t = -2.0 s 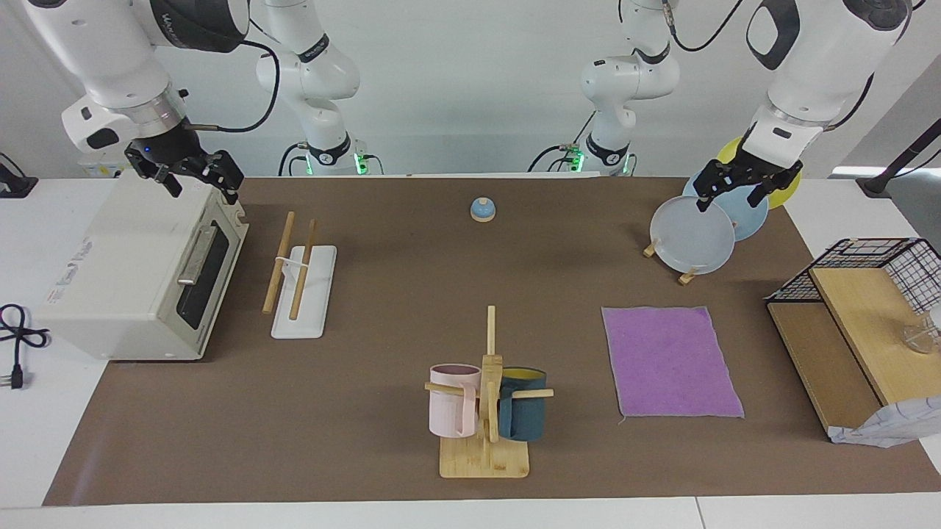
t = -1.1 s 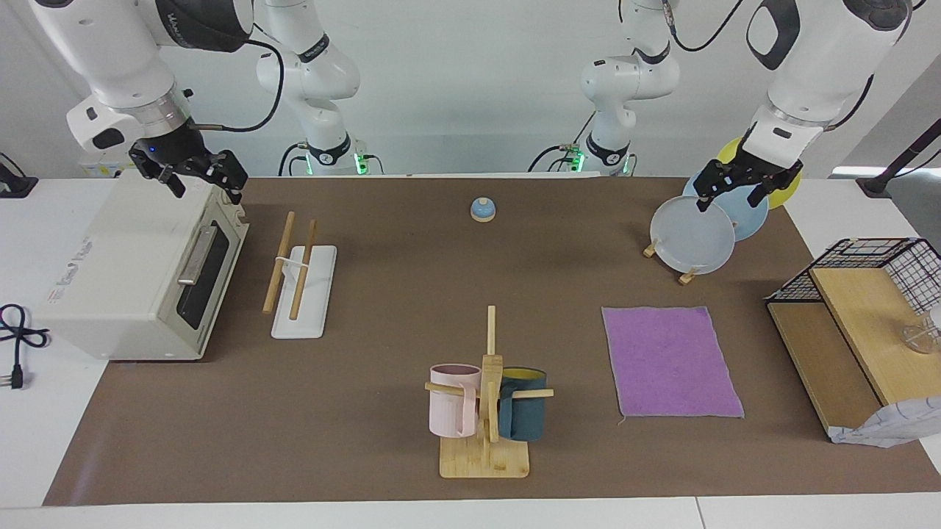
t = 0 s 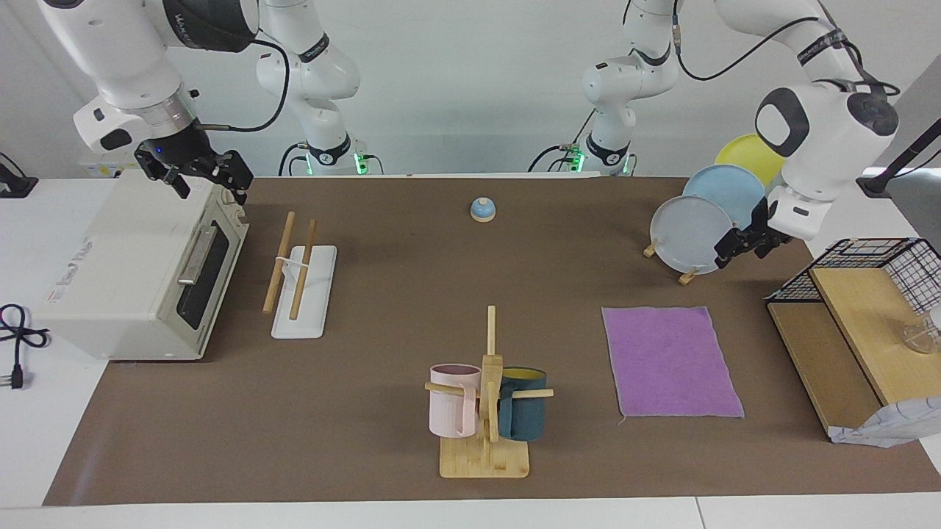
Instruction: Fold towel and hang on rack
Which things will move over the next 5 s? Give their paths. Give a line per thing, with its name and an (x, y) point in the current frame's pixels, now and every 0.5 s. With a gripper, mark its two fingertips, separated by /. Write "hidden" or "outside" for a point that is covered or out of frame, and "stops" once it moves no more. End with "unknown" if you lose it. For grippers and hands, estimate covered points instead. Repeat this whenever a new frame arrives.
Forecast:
purple and grey towel: (670, 361) (670, 361) (670, 361) (670, 361) (670, 361) (670, 361) (670, 361) (670, 361) (658, 360) (637, 358) (637, 359)
robot's left gripper: (722, 265)/(759, 255) (708, 311)/(738, 300) (699, 319)/(727, 308) (698, 324)/(716, 315) (702, 323)/(714, 317) (709, 320)/(709, 319) (707, 318)/(708, 318) (709, 317)/(709, 317) (664, 316)/(665, 315) (606, 312)/(607, 312) (600, 312)/(623, 311)

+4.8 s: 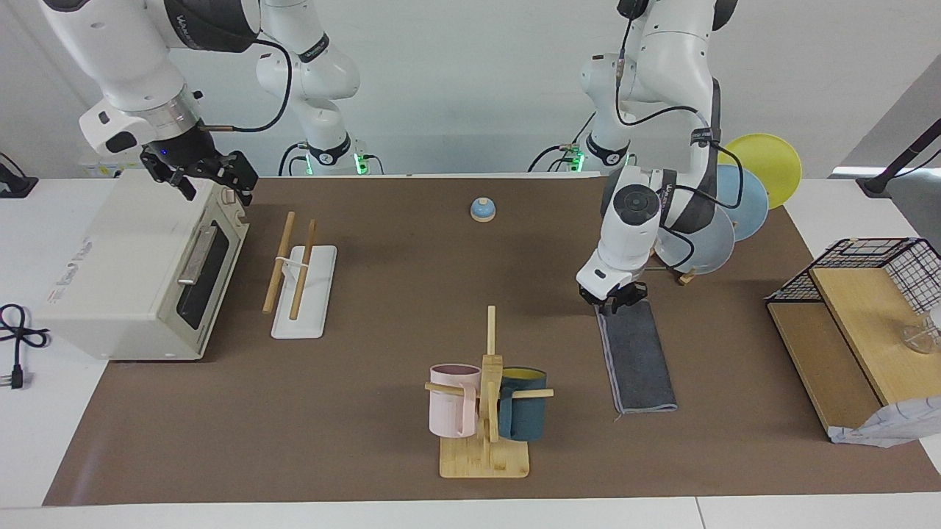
purple and grey towel: (637, 359) (637, 359) (637, 359) (637, 359) (637, 359) (637, 358) (635, 357) (641, 349) (643, 331) (613, 301) (545, 278)
robot's left gripper: (601, 312)/(611, 312) (624, 315)/(662, 313) (646, 321)/(680, 323) (637, 332)/(666, 333) (636, 333)/(658, 335) (637, 333)/(656, 334) (639, 331)/(650, 332) (647, 330)/(648, 330) (642, 306)/(643, 306) (596, 279)/(596, 278) (533, 249)/(532, 248)
robot's right gripper: (194, 196)/(246, 201) (194, 196)/(246, 201) (194, 196)/(246, 201) (194, 196)/(246, 201) (194, 196)/(246, 201) (194, 196)/(246, 201) (196, 202)/(248, 207) (202, 203)/(253, 207) (226, 208)/(270, 213) (304, 221)/(322, 236) (391, 214)/(387, 241)

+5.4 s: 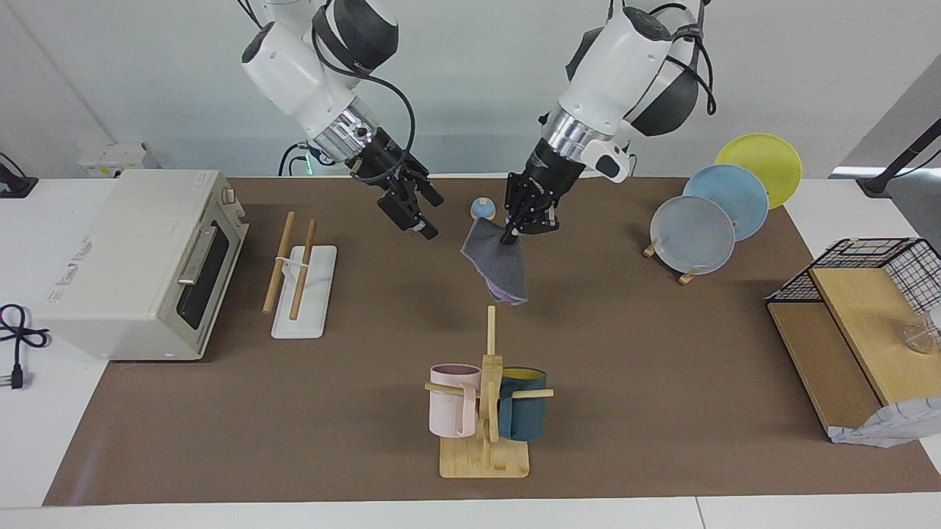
purple and grey towel: (497, 262) (491, 258) (491, 257) (492, 259) (489, 261) (476, 276) (404, 284) (331, 277) (285, 265) (283, 262) (294, 268)
robot's left gripper: (502, 242)/(501, 241) (496, 241)/(495, 241) (495, 241)/(494, 241) (495, 241)/(494, 241) (495, 242)/(494, 241) (512, 255)/(496, 234) (580, 283)/(566, 252) (643, 287)/(653, 261) (685, 265)/(719, 252) (708, 222)/(751, 215) (705, 197)/(752, 192)
robot's right gripper: (442, 205)/(436, 235) (461, 222)/(455, 252) (476, 228)/(472, 258) (477, 251)/(475, 265) (476, 258)/(476, 259) (475, 255)/(475, 256) (398, 266)/(399, 266) (306, 259)/(307, 260) (247, 252)/(248, 252) (241, 251)/(242, 251) (220, 247)/(241, 252)

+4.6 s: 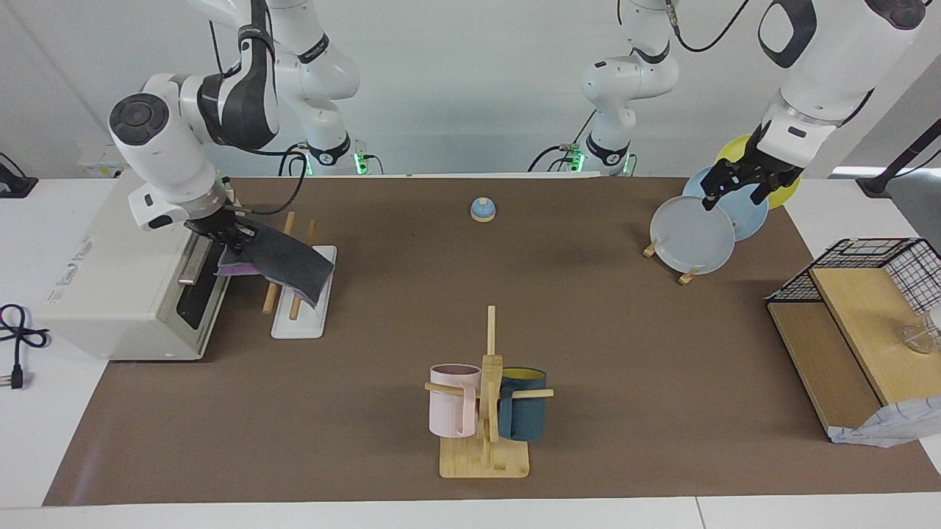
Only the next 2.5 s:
robot's right gripper: (239, 250)/(240, 251) (216, 245)/(246, 252) (192, 228)/(239, 239) (185, 185)/(238, 196) (189, 183)/(240, 191) (193, 186)/(245, 192)

